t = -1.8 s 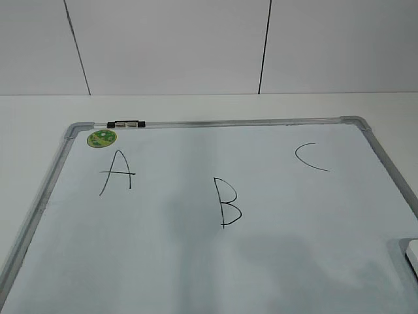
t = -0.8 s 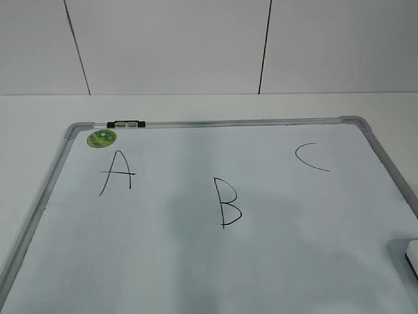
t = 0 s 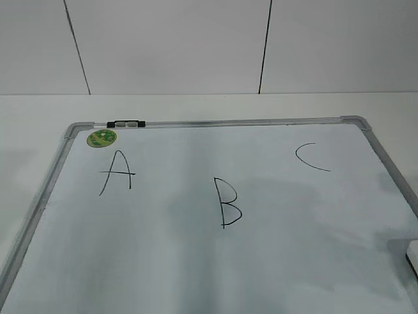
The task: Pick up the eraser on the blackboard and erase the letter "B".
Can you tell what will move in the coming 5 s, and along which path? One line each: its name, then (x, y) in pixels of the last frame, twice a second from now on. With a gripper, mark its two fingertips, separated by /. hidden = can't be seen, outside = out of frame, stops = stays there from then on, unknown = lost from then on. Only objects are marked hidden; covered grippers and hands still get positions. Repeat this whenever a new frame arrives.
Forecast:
left gripper: outside (0, 182)/(0, 181) (7, 189)/(17, 188) (20, 197)/(38, 196) (29, 200)/(45, 199) (34, 201)/(45, 200) stops

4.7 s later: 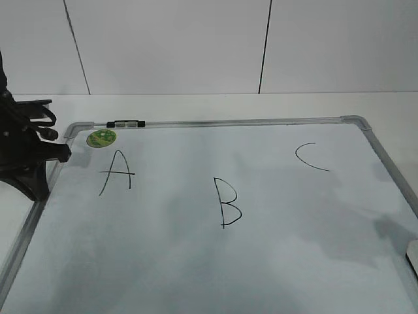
white board eraser: (414, 258) (414, 258) (414, 258) (414, 258) (415, 258) (414, 235) (382, 212) (289, 175) (270, 187) (230, 207) (202, 216)
right gripper: outside outside outside outside outside outside (352, 215)/(411, 207) (268, 181)/(315, 169) (252, 194)/(294, 181) (211, 216)/(253, 198) (183, 227)/(225, 205)

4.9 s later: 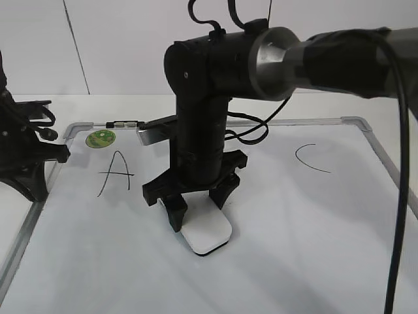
white board eraser: (197, 221) (231, 191) (257, 176) (254, 176) (250, 176) (259, 176) (318, 175) (377, 174) (398, 180) (398, 188) (398, 188)
right gripper: (177, 232)/(219, 209) (212, 200)/(254, 185) (238, 183)/(279, 172) (235, 183)/(275, 173) (231, 183)/(272, 173) (239, 182)/(281, 173) (296, 180)/(339, 172) (353, 178)/(397, 172) (375, 185)/(417, 177) (377, 194)/(417, 185) (376, 195)/(417, 186)

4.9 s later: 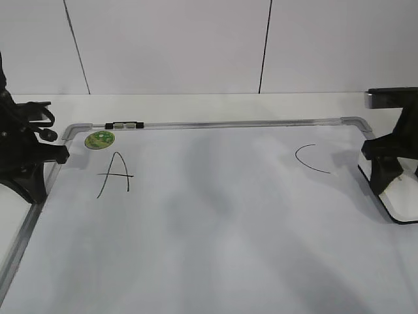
white board eraser: (398, 188) (398, 188) (398, 188) (397, 188) (393, 195) stops
left gripper: (32, 203)/(42, 203) (32, 203)/(42, 203) (32, 203)/(42, 203) (32, 203)/(42, 203) (32, 203)/(42, 203) (32, 203)/(42, 203) (27, 201)/(42, 200) (10, 173)/(24, 172) outside outside outside
right gripper: (376, 195)/(417, 186) (376, 195)/(417, 186) (376, 195)/(417, 186) (377, 195)/(417, 186) (377, 196)/(417, 188) (375, 178)/(417, 173) (379, 149)/(417, 146) outside outside outside outside

